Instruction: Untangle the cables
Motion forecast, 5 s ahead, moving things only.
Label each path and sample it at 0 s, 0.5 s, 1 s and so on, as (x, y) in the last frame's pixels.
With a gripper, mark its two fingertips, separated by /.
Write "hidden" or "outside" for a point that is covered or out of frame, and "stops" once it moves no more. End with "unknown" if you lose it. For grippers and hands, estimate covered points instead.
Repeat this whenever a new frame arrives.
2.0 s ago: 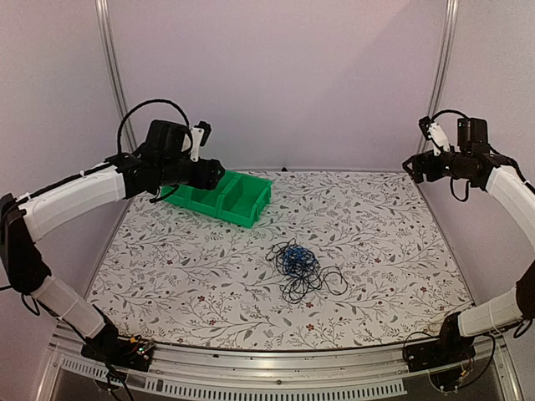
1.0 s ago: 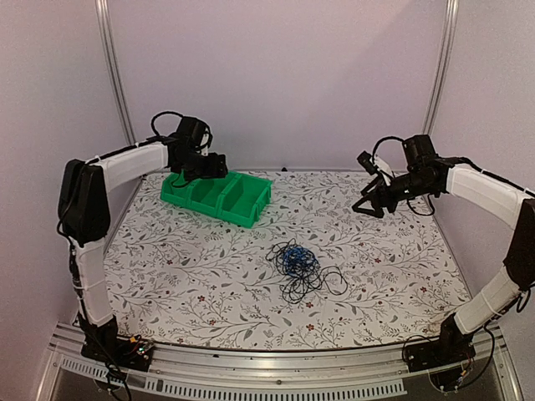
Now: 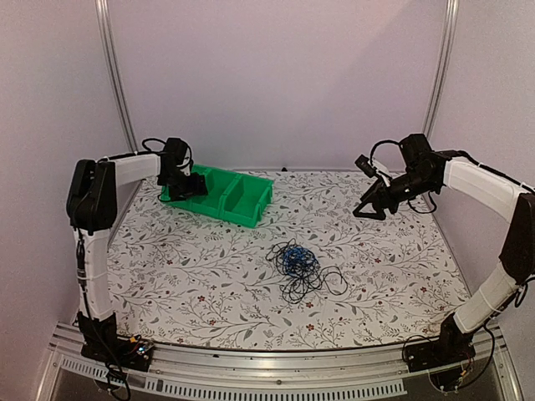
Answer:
blue cable: (296, 256) (296, 256) (296, 256) (296, 256) (296, 256) (296, 256) (296, 254) (297, 246) (296, 242) (291, 232) (276, 206)
robot's left gripper: (188, 198)/(208, 194) (196, 204)/(216, 202) (235, 182)/(254, 187) (269, 237)/(283, 244) (264, 249)/(279, 253) (262, 248)/(276, 251) (265, 243)/(278, 247) (296, 219)/(307, 225) (304, 220)/(304, 221) (286, 192)/(286, 192) (265, 179)/(265, 179)
robot's right gripper: (355, 214)/(362, 201) (354, 212)/(361, 200) (344, 235)/(347, 220) (324, 241)/(325, 232) (308, 247)/(309, 241) (303, 250)/(304, 245) (306, 245)/(306, 244) (308, 211)/(308, 211) (313, 208)/(313, 208) (307, 215)/(306, 200) (291, 247)/(290, 233)

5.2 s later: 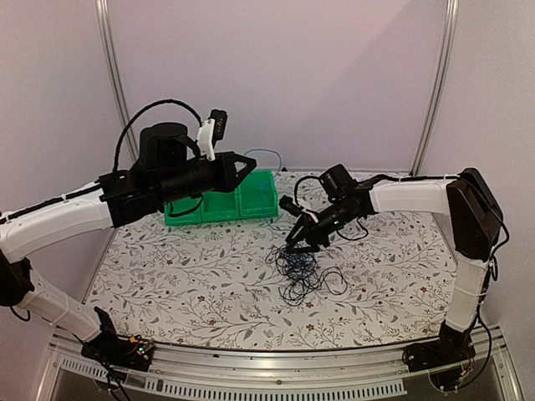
blue cable: (267, 192) (242, 116) (227, 100) (202, 122) (171, 152) (195, 161) (193, 159) (191, 157) (176, 154) (176, 175) (183, 192)
blue cable: (299, 260) (305, 262) (310, 261) stops
robot's left gripper: (254, 163)/(254, 163) (230, 58)/(230, 58) (207, 16)/(207, 16) (192, 93)/(192, 93) (173, 111)/(173, 111) (182, 126)/(182, 126) (176, 114)/(176, 114) (182, 125)/(182, 125) (167, 113)/(167, 113) (175, 146)/(175, 146) (182, 175)/(182, 175)
robot's right gripper: (288, 251)/(288, 241) (289, 262)/(290, 257) (295, 266)/(298, 258) (305, 225)/(307, 203) (322, 214)/(328, 195) (346, 204)/(355, 189) (347, 223)/(353, 210) (344, 224)/(351, 212) (343, 227)/(349, 216) (343, 227)/(349, 217) (343, 232)/(349, 222)

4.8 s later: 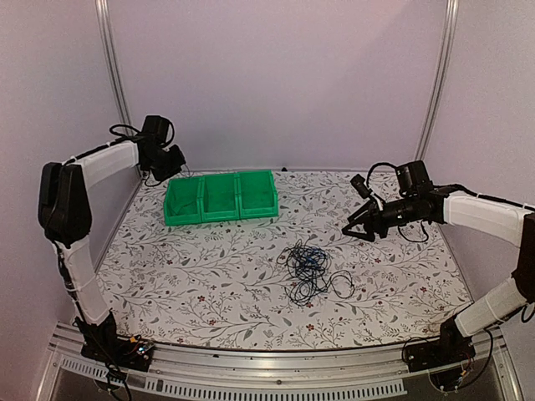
blue cable: (182, 189) (185, 199) stops
blue cable: (311, 259) (311, 259) (311, 259) (311, 259) (311, 259) (311, 259) (311, 259) (311, 259) (314, 253) (317, 244) (317, 243)
robot's left gripper: (180, 170)/(180, 170) (182, 194)/(182, 194) (180, 191)/(189, 188) (209, 150)/(220, 147) (281, 216)/(290, 217) (277, 223)/(287, 224) (276, 225)/(286, 225) (278, 223)/(287, 223) (301, 205)/(310, 209) (334, 190)/(340, 195) (330, 195)/(337, 201)
robot's right gripper: (343, 231)/(349, 220) (343, 232)/(349, 222) (345, 235)/(351, 223) (348, 234)/(351, 223) (336, 247)/(338, 242) (332, 258)/(333, 256) (331, 261)/(331, 260) (330, 259)/(330, 259) (335, 213)/(335, 213) (335, 191)/(335, 190) (333, 188)/(333, 188)

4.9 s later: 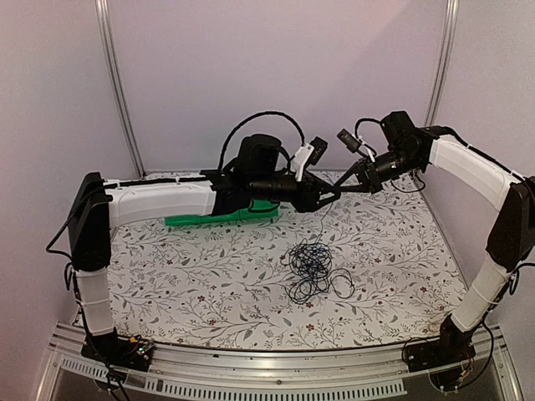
blue cable: (317, 243) (316, 242) (310, 243) (301, 235) (296, 225) (289, 188) (273, 154) (252, 132) (209, 115) (171, 133) (158, 135)
robot's left gripper: (332, 191)/(340, 197) (334, 201)/(336, 203) (318, 208)/(318, 208) (304, 187)/(304, 187) (295, 172)/(295, 172) (289, 138)/(289, 138) (251, 54)/(251, 54) (221, 27)/(221, 27) outside (167, 40)/(167, 40) (133, 57)/(133, 57)
robot's right gripper: (334, 189)/(334, 189) (331, 183)/(331, 183) (339, 206)/(340, 196) (309, 221)/(311, 212) (293, 236)/(294, 229) (287, 242)/(289, 240) (292, 249)/(295, 247) (292, 251)/(299, 247) (293, 253)/(301, 247) (299, 235)/(307, 228) (314, 235)/(318, 224)

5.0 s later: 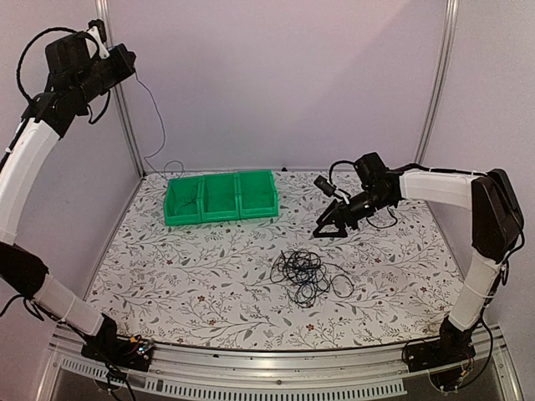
blue cable: (157, 135) (150, 142) (159, 154) (148, 152) (154, 142) (158, 128) (173, 157) (182, 177) (185, 186) (182, 195) (181, 200)
robot's left gripper: (133, 57)/(133, 57) (143, 75)/(143, 75) (143, 89)/(143, 89) (146, 89)/(146, 89) (143, 65)/(143, 65) (147, 51)/(147, 51) (160, 87)/(160, 87) (174, 120)/(174, 120) (185, 135)/(185, 135) (179, 161)/(179, 161) (186, 185)/(186, 185)
robot's right gripper: (315, 235)/(318, 223) (320, 233)/(322, 219) (321, 237)/(324, 223) (321, 238)/(324, 225) (320, 239)/(323, 226) (320, 239)/(323, 226) (320, 239)/(323, 227) (320, 240)/(323, 227) (320, 241)/(323, 228) stops

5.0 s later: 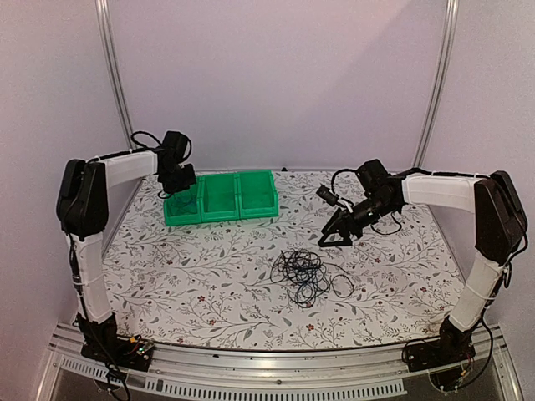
black cable bundle: (308, 276) (308, 276) (308, 276) (308, 276) (308, 276) (307, 275) (307, 272) (306, 268) (306, 268) (304, 262) (302, 257)
robot's left gripper: (187, 186)/(187, 186) (185, 193)/(192, 191) (177, 167)/(187, 164) (248, 175)/(254, 174) (291, 222)/(297, 224) (291, 223)/(296, 224) (297, 210)/(303, 211) (311, 206)/(315, 205) (310, 212)/(310, 212) (291, 164)/(291, 164) (287, 152)/(287, 152)
robot's right gripper: (320, 244)/(324, 233) (320, 244)/(324, 233) (320, 244)/(324, 233) (325, 248)/(328, 240) (333, 266)/(336, 258) (330, 266)/(332, 260) (329, 237)/(329, 237) (320, 201)/(320, 201) (320, 202)/(321, 201) (315, 230)/(317, 217) (285, 223)/(286, 216)

